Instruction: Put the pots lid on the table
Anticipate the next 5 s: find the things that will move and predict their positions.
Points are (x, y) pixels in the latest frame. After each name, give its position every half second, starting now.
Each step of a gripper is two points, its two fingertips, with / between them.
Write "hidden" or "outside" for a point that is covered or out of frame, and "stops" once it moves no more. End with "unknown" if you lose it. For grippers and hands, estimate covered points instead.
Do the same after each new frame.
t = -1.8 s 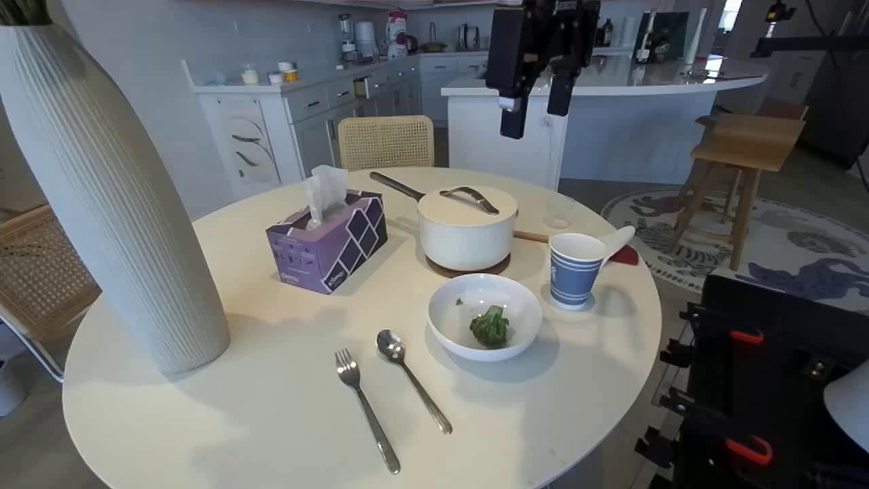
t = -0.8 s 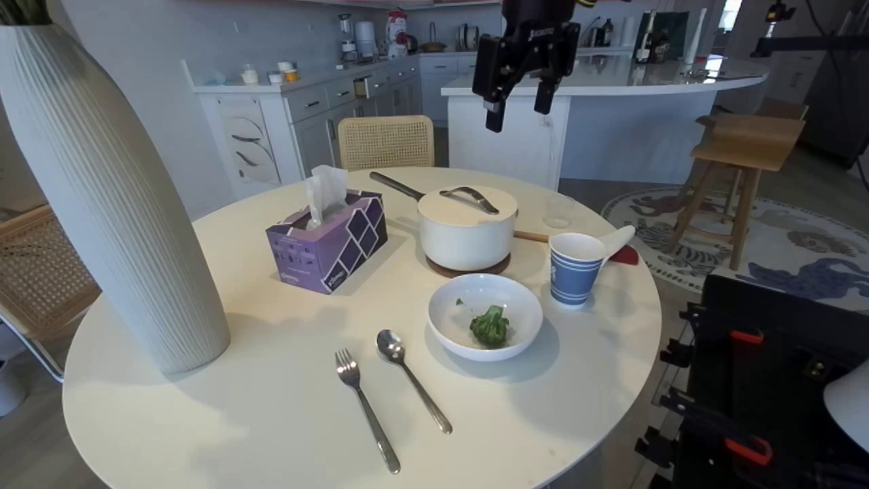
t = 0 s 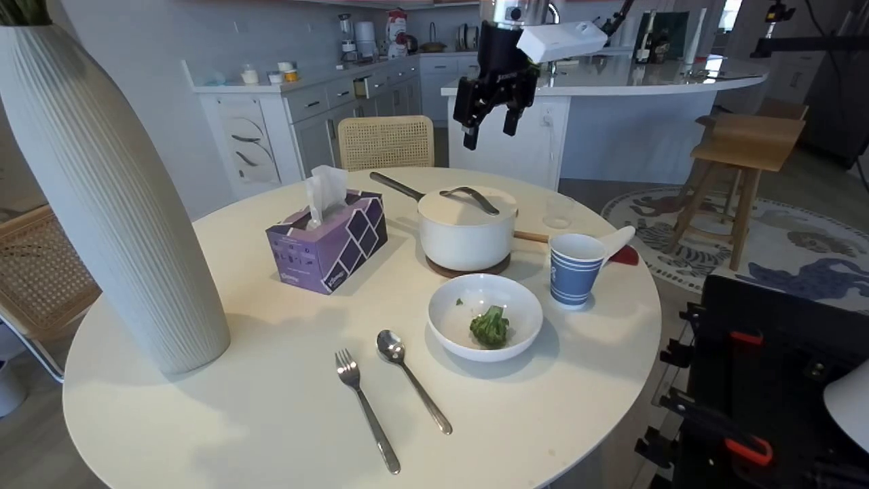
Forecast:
cream pot lid with metal handle: (467, 205) (467, 205) (467, 205) (467, 205) (467, 205) (467, 205) (467, 205) (467, 205) (467, 204) (465, 192) (474, 179)
gripper: (506, 133)/(470, 146) (489, 147)/(457, 161) (479, 160)/(452, 176) (487, 175)/(462, 191) (498, 179)/(472, 195) (493, 185)/(467, 200) (482, 191)/(462, 202) (468, 192)/(461, 196) (469, 192)/(462, 196) (467, 179)/(460, 183) (474, 166)/(467, 169)

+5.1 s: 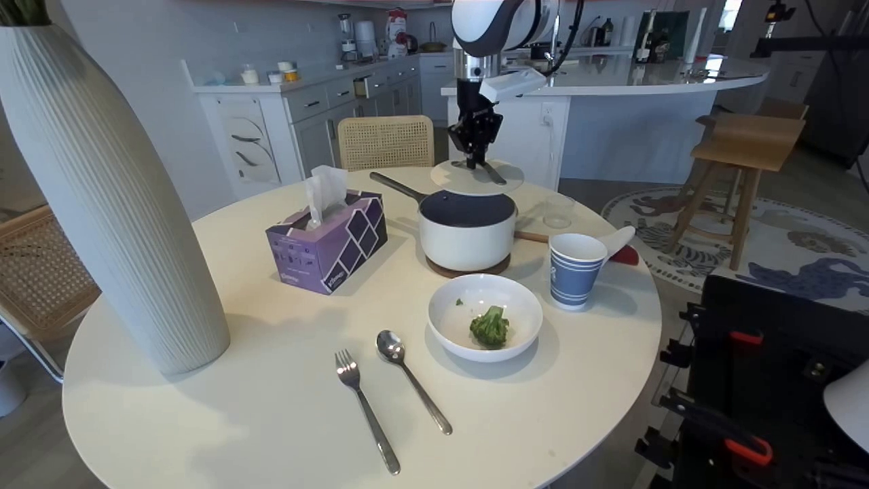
cream pot lid with metal handle: (477, 175) (491, 168) (503, 163) (505, 167) (497, 179) (489, 191) (485, 201) (482, 208) stops
gripper: (479, 164)/(472, 167) (494, 159)/(486, 162) (507, 150)/(500, 153) (509, 156)/(502, 158) (500, 169)/(493, 172) (493, 179)/(487, 182) (489, 190)/(482, 192) (486, 198)/(479, 200) (490, 180)/(469, 187) (491, 143)/(464, 153) (493, 114)/(463, 126)

